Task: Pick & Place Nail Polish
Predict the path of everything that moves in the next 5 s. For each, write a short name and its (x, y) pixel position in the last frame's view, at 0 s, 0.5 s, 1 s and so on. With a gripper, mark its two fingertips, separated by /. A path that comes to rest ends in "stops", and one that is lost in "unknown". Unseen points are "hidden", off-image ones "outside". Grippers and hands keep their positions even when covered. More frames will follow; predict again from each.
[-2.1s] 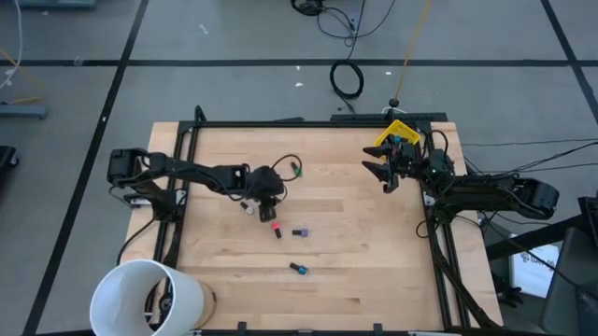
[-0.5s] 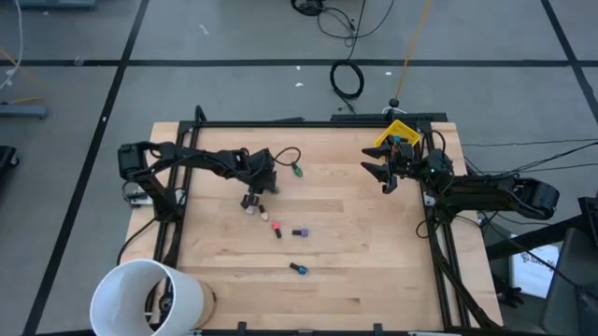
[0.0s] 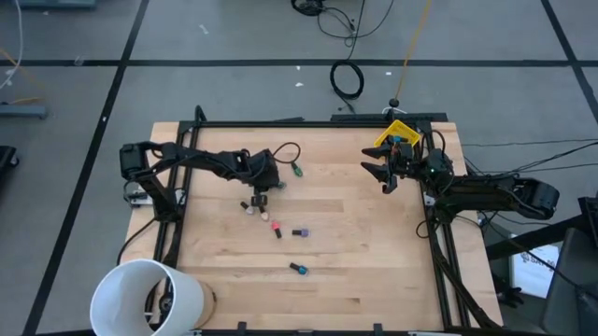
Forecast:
grey nail polish bottle: (278, 185) (283, 190) (301, 193) (305, 206) (303, 209) (301, 212) (303, 211) (304, 209) (305, 212) stops
robot's left gripper: (268, 188)/(268, 190) (276, 192)/(276, 193) (295, 197)/(295, 199) (296, 211)/(296, 212) (292, 214)/(292, 215) (292, 216)/(291, 217) (292, 216)/(292, 217) (294, 215)/(294, 216) stops
robot's right gripper: (361, 161)/(360, 150) (357, 166)/(357, 155) (339, 187)/(339, 173) (319, 197)/(318, 183) (308, 213)/(305, 196) (309, 216)/(306, 200) (309, 218)/(306, 204) stops

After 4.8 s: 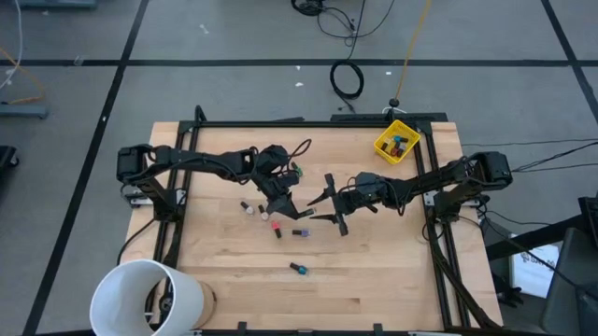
grey nail polish bottle: (307, 213) (307, 213) (308, 214) (319, 198) (341, 186) (345, 185) (358, 161) (385, 145) (394, 141) hidden hidden
robot's left gripper: (297, 218)/(297, 218) (297, 218)/(297, 218) (301, 214)/(300, 217) (295, 172)/(296, 185) (284, 138)/(290, 150) (283, 136)/(289, 147) (282, 136)/(290, 147) (280, 139)/(287, 150) (280, 139)/(287, 150) (280, 139)/(287, 150) (290, 149)/(292, 161)
robot's right gripper: (309, 216)/(307, 206) (309, 214)/(307, 208) (309, 216)/(308, 211) (319, 199)/(318, 195) (349, 184)/(347, 182) (352, 189)/(351, 186) (356, 161)/(358, 159) (389, 144)/(393, 142) (401, 141)/(404, 140) (393, 141)/(405, 138) (374, 146)/(383, 140)

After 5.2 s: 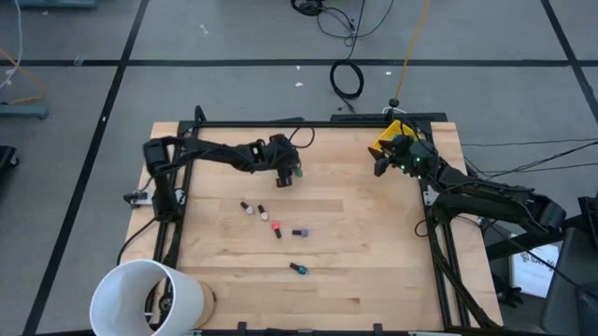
green nail polish bottle: (296, 169) (306, 161) hidden hidden hidden (306, 161) (306, 161) (305, 161) (302, 165) (298, 168) (298, 169)
robot's left gripper: (292, 154)/(294, 166) (294, 154)/(295, 165) (308, 142)/(311, 153) (301, 147)/(303, 158) (300, 146)/(302, 158) (301, 146)/(306, 153) (311, 139)/(313, 145) (280, 133)/(282, 139) (278, 137)/(280, 143) stops
robot's right gripper: (369, 148)/(377, 141) (369, 148)/(377, 142) (369, 148)/(377, 142) (368, 149)/(376, 143) (364, 153)/(370, 147) (364, 152)/(370, 146) (342, 166)/(347, 159) (307, 168)/(313, 161) (297, 170)/(304, 162) (302, 176)/(306, 166) (301, 175)/(302, 164)

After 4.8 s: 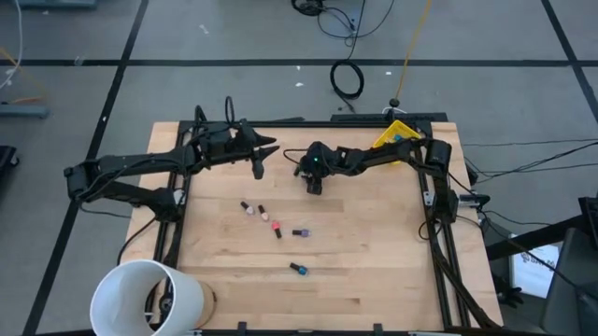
green nail polish bottle: (298, 169) (298, 169) (298, 169) (298, 169) (298, 169) (298, 169) (298, 168) (299, 168) (300, 167) (302, 166) (308, 179)
robot's left gripper: (277, 140)/(279, 147) (277, 141)/(279, 147) (277, 141)/(279, 147) (280, 149)/(282, 155) (293, 166)/(296, 170) (292, 170)/(295, 174) (292, 171)/(296, 175) (292, 168)/(296, 172) (300, 169)/(303, 174) (298, 170)/(299, 172) (306, 173)/(307, 175)
robot's right gripper: (303, 176)/(304, 165) (300, 172)/(300, 161) (299, 172)/(298, 162) (304, 183)/(302, 174) (310, 173)/(310, 163) (322, 162)/(323, 151) (326, 161)/(328, 150) (325, 159)/(327, 148) (325, 159)/(327, 149) (326, 161)/(328, 150) (337, 165)/(340, 156)

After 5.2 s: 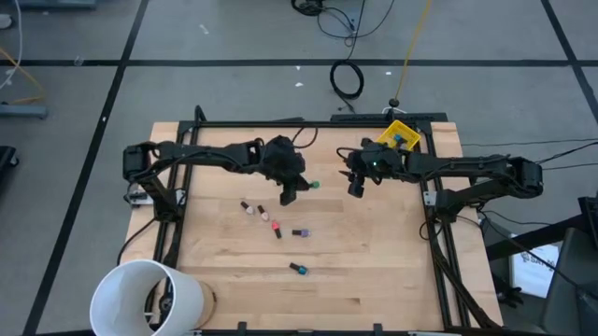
green nail polish bottle: (311, 185) (308, 203) (311, 204) (310, 204) (311, 204) (312, 205) (313, 205) (314, 203) (316, 200) (329, 192) (344, 181)
robot's left gripper: (307, 187)/(307, 189) (301, 205)/(301, 206) (305, 205)/(304, 206) (303, 207)/(303, 208) (305, 207)/(305, 208) (307, 208)/(307, 209) (307, 208)/(307, 209) (308, 205)/(308, 210) (304, 171)/(305, 179) (294, 148)/(296, 159) (291, 138)/(292, 150)
robot's right gripper: (340, 171)/(343, 162) (337, 198)/(336, 189) (325, 209)/(323, 195) (315, 211)/(313, 198) (315, 209)/(313, 199) (315, 208)/(314, 201) (315, 207)/(314, 203) (315, 207)/(314, 203) (317, 205)/(317, 201) (338, 180)/(338, 176) (360, 169)/(361, 166)

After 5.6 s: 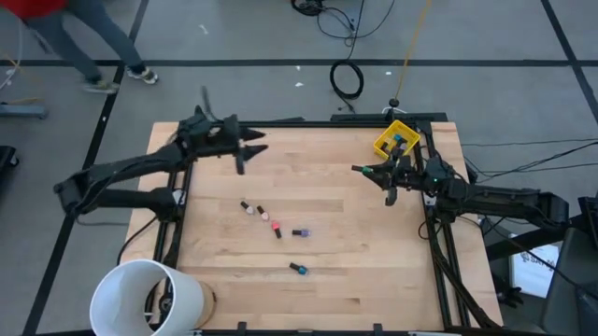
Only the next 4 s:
green nail polish bottle: (362, 169) (366, 196) (380, 220) (383, 239) (364, 206) (360, 167) (381, 145) (395, 140) (399, 140)
robot's left gripper: (266, 136)/(268, 147) (242, 134)/(246, 145) stops
robot's right gripper: (363, 172)/(364, 168) (377, 208)/(374, 205) (377, 210)/(374, 206) (393, 244)/(389, 241) (355, 202)/(354, 198) (361, 165)/(363, 161) (382, 147)/(385, 145) (400, 143)/(403, 142) (399, 145)/(404, 144)

